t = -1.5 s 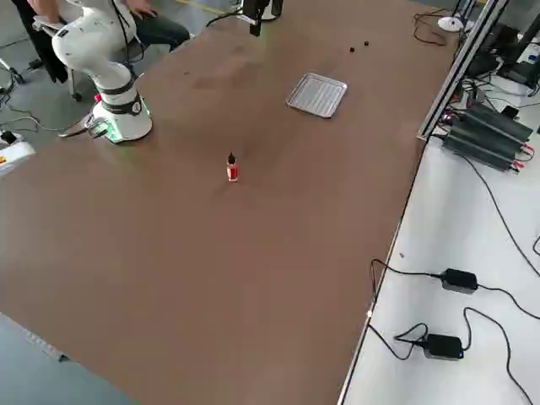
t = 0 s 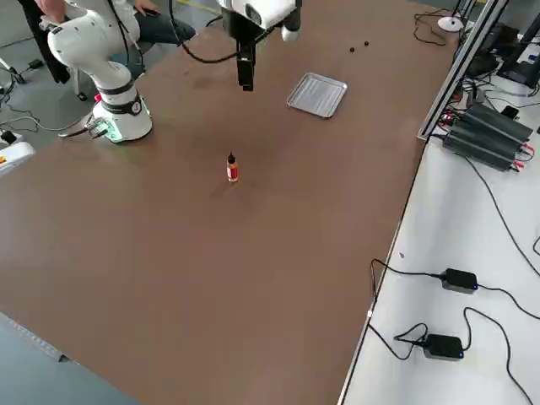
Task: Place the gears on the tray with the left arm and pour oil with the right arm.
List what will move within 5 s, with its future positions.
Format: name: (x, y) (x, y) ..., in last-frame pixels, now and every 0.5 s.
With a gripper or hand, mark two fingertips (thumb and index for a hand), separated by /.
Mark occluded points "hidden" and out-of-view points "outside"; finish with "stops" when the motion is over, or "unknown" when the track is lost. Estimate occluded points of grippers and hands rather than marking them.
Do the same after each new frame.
left gripper: (248, 90)/(245, 84) (245, 119)/(226, 98) (241, 147)/(208, 113) (241, 161)/(206, 132) (240, 165)/(210, 147) (238, 171)/(212, 155) (239, 172)/(216, 158) (241, 172)/(220, 159) (242, 169)/(224, 159) (242, 167)/(227, 158) (240, 168)/(228, 161)
right gripper: outside outside (364, 24)/(367, 24) (360, 34)/(363, 35) (354, 44)/(358, 45) (348, 51)/(354, 50) stops

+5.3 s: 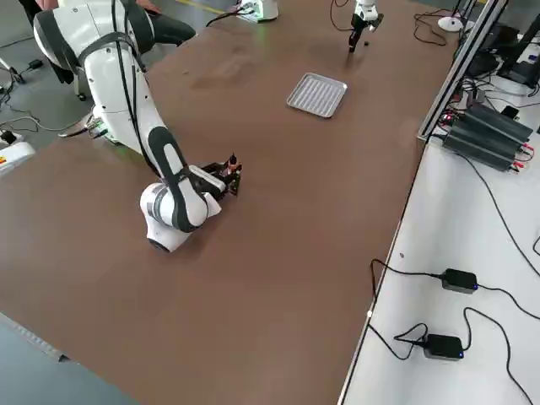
small oil bottle with red label: (233, 169) (236, 167) (241, 164) (251, 158) (255, 153) (260, 147) (265, 141) (270, 133) (275, 126) (282, 114) (286, 107)
small black gear: (352, 50) (354, 46) (350, 47) (338, 58) (331, 70) (323, 82) (319, 90) (317, 92) stops
left gripper: (239, 168)/(229, 163) (241, 166)/(231, 161) (247, 163)/(237, 158) (256, 157)/(246, 153) (261, 152)/(250, 148) (266, 147)/(255, 144) (271, 141)/(259, 138) (276, 133)/(265, 130) (281, 126)/(270, 122) (288, 115)/(277, 112) (292, 108)/(280, 105)
right gripper: (350, 51)/(354, 51) (353, 47)/(356, 47) (349, 49)/(352, 49) (337, 60)/(340, 60) (329, 72)/(333, 72) (322, 83)/(325, 83) (322, 88)/(326, 88) (335, 81)/(339, 81) (348, 74)/(353, 74) (367, 54)/(370, 55) (373, 45)/(376, 46)

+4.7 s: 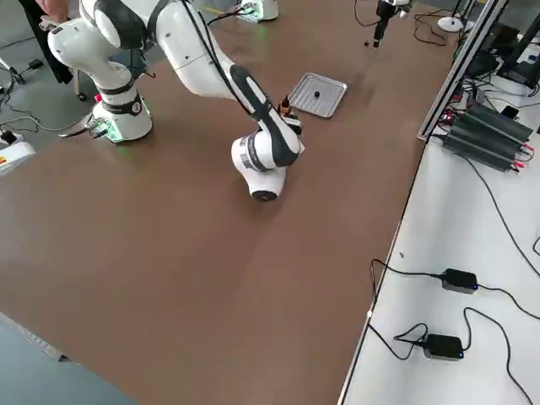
small oil bottle with red label: (285, 109) (286, 105) (287, 101) (287, 98) (286, 96) hidden hidden (280, 90) (280, 86) (282, 85) (284, 83)
small black gear: (366, 43) (366, 43) (366, 43) (366, 43) (366, 43) (366, 43) (366, 43) (366, 43) (370, 43) (351, 57) (333, 72)
left gripper: (291, 111)/(279, 107) (292, 107)/(280, 103) (293, 103)/(281, 99) (292, 100)/(281, 97) (292, 98)/(280, 94) (291, 97)/(279, 93) (290, 95)/(278, 91) (286, 92)/(274, 88) (286, 88)/(274, 84) (288, 87)/(276, 82) (289, 85)/(278, 81)
right gripper: (374, 46)/(377, 47) (372, 44)/(375, 44) (370, 41)/(373, 42) (366, 42)/(371, 42) (361, 45)/(368, 45) (362, 45)/(367, 45) (363, 45)/(367, 45) (364, 45)/(368, 45) (368, 45)/(371, 45) (350, 59)/(353, 59) (332, 74)/(335, 74)

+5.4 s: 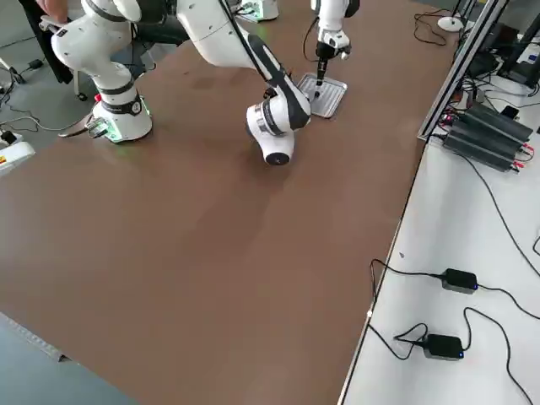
small oil bottle with red label: (285, 82) (289, 80) (294, 79) (299, 75) (305, 67) (311, 62) (312, 62) hidden hidden hidden hidden
left gripper: (290, 84)/(279, 79) (294, 83)/(284, 77) (298, 82)/(288, 75) (303, 78)/(294, 71) (308, 72)/(301, 64) (313, 67)/(307, 57) (314, 67)/(309, 57) (315, 67)/(313, 56) (314, 69)/(315, 57) (312, 71)/(316, 60) (309, 73)/(316, 64)
right gripper: (317, 85)/(321, 85) (321, 86)/(325, 86) (326, 87)/(330, 87) (340, 75)/(344, 75) (370, 43)/(373, 43) (393, 18)/(397, 18) outside outside outside outside outside

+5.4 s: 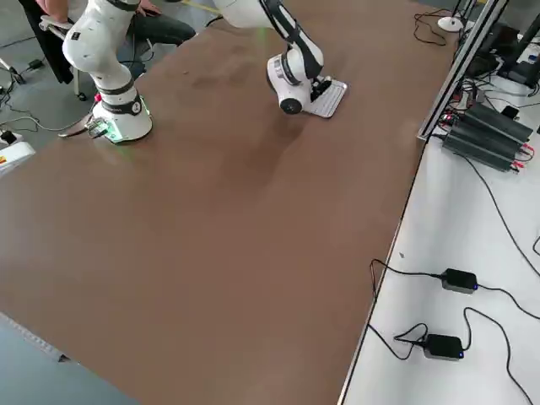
left gripper: (307, 74)/(316, 67) (307, 77)/(316, 70) (307, 80)/(316, 74) (311, 84)/(318, 76) (316, 88)/(321, 78) (321, 92)/(323, 81) (310, 105)/(309, 94) (296, 120)/(291, 111) (282, 134)/(272, 126) (264, 141)/(253, 134) (254, 146)/(243, 141)
human hand: (157, 8)/(160, 13) (157, 8)/(160, 13) (157, 8)/(160, 13) (157, 8)/(160, 13) (156, 9)/(159, 14) (156, 9)/(159, 14) (149, 26)/(155, 31) (140, 48)/(151, 52) (132, 65)/(148, 68) outside outside

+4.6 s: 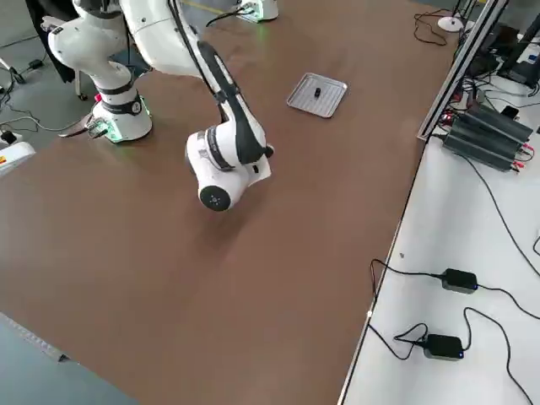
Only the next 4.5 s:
small oil bottle with red label: hidden (243, 149) (239, 152) (234, 157) (233, 160) stops
left gripper: (261, 143)/(250, 136) (252, 147)/(241, 142) (245, 152)/(234, 148) (240, 157)/(228, 152) (239, 159)/(228, 154) (241, 158)/(226, 153) (243, 158)/(225, 153) (247, 156)/(221, 145) (254, 143)/(225, 131) (260, 129)/(229, 117)

